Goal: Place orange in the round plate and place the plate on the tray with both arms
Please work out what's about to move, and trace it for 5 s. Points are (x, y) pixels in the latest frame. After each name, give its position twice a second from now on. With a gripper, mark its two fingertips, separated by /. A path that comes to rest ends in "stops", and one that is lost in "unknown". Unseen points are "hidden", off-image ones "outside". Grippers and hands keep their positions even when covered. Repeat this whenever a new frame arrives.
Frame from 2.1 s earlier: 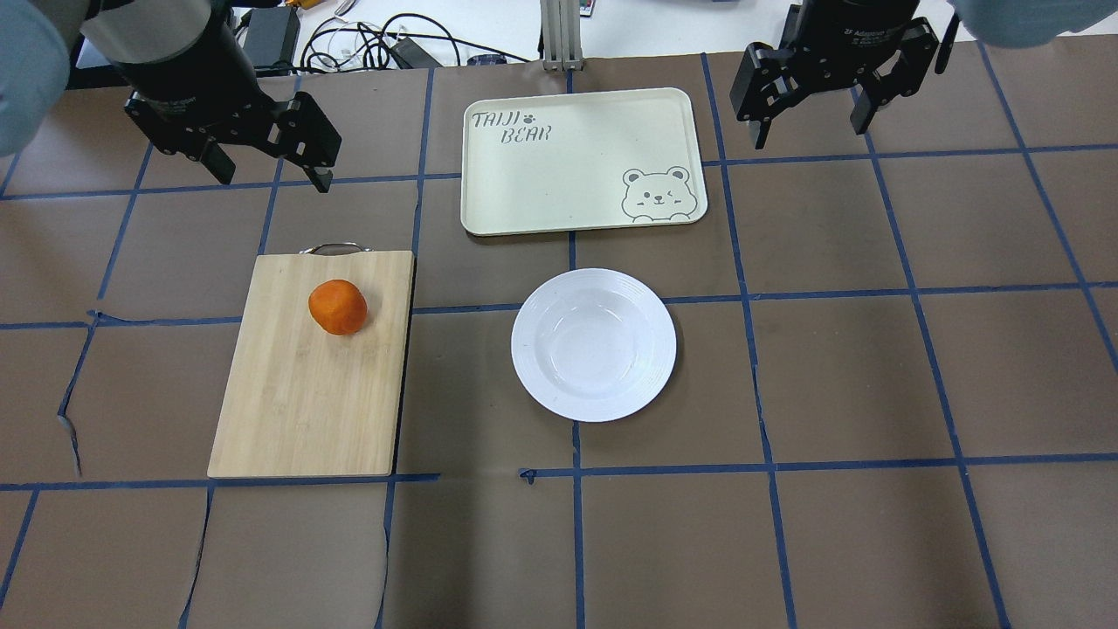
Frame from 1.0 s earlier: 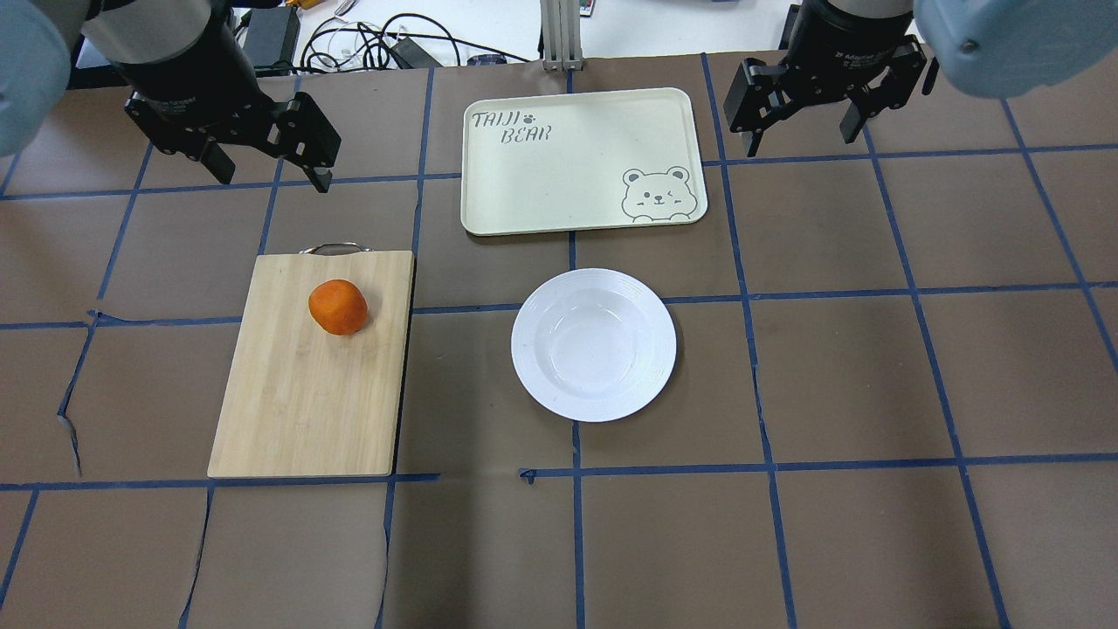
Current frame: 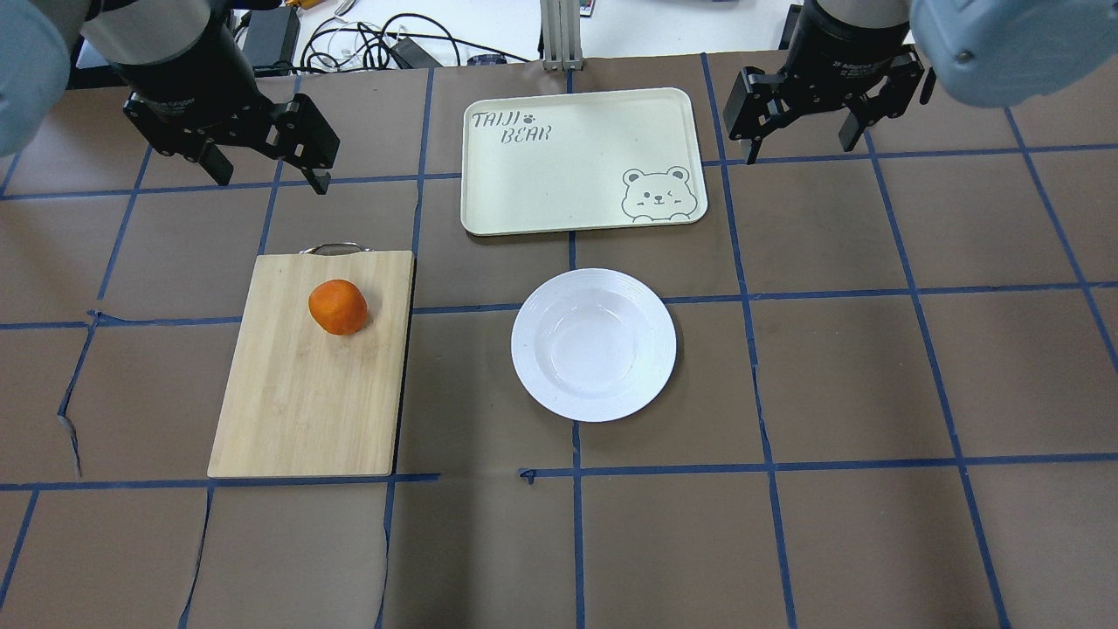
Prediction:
orange: (337, 308) (337, 308) (337, 308) (337, 308) (337, 308) (337, 308) (357, 293) (411, 293) (487, 315) (563, 338) (589, 346)
robot's left gripper: (231, 179)/(320, 186) (230, 179)/(319, 186) (228, 178)/(316, 184) (257, 210)/(334, 210) (293, 273)/(358, 267) (309, 309)/(369, 302) (326, 300)/(374, 293) (415, 295)/(465, 280) (548, 336)/(593, 312) (560, 352)/(613, 320) (484, 258)/(540, 215)
robot's right gripper: (751, 156)/(840, 145) (753, 155)/(842, 146) (753, 156)/(842, 147) (752, 157)/(841, 148) (750, 163)/(839, 155) (749, 168)/(837, 160) (749, 168)/(837, 160) (749, 169)/(836, 160) (749, 170)/(836, 161) (747, 176)/(833, 168) (720, 219)/(794, 224)

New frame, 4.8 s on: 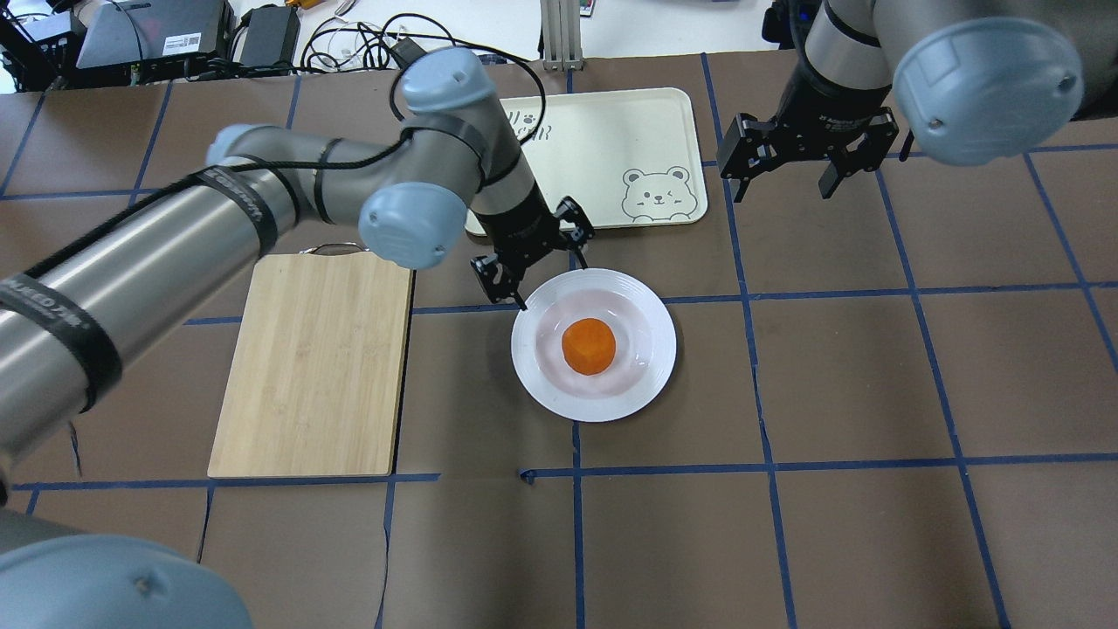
orange: (589, 346) (589, 346) (589, 346) (589, 346) (589, 346) (587, 345) (579, 341) (571, 317) (568, 261) (561, 156) (565, 120)
white round plate: (594, 344) (594, 344) (594, 344) (594, 344) (594, 344) (592, 344) (585, 342) (577, 318) (574, 261) (566, 155) (572, 116)
robot's left gripper: (526, 304)/(580, 265) (409, 199)/(477, 156) (326, 167)/(411, 140) (305, 191)/(391, 174) (273, 184)/(360, 169) (265, 195)/(352, 183) (266, 215)/(353, 207) stops
robot's right gripper: (738, 196)/(818, 193) (674, 268)/(737, 280) (638, 313)/(691, 334) (627, 318)/(677, 342) (619, 328)/(666, 351) (624, 356)/(646, 367) (624, 355)/(632, 358) (622, 334)/(627, 337) (620, 284)/(623, 287) (612, 169)/(615, 172) (612, 126)/(615, 128)

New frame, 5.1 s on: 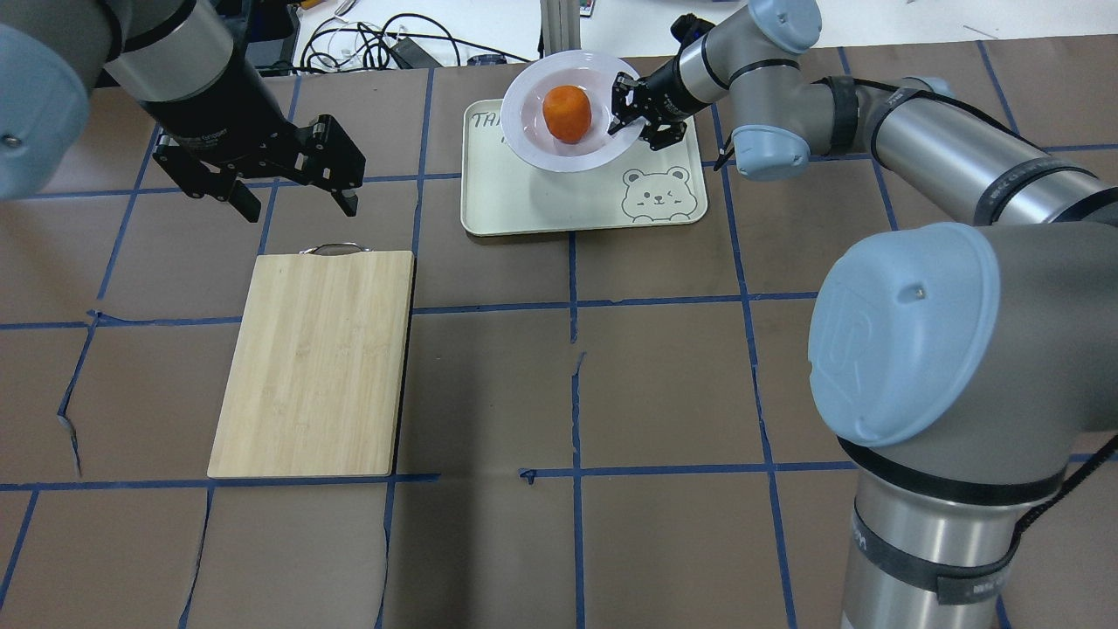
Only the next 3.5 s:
orange: (566, 114) (583, 127) (582, 142) stops
white round plate: (573, 110) (588, 127) (587, 140) stops
robot's right gripper: (614, 127)/(617, 130) (627, 145)/(630, 148) (635, 141)/(652, 156) (699, 111)/(753, 131) (818, 115)/(897, 118) (770, 148)/(861, 136) (754, 174)/(847, 160) (748, 166)/(843, 156)

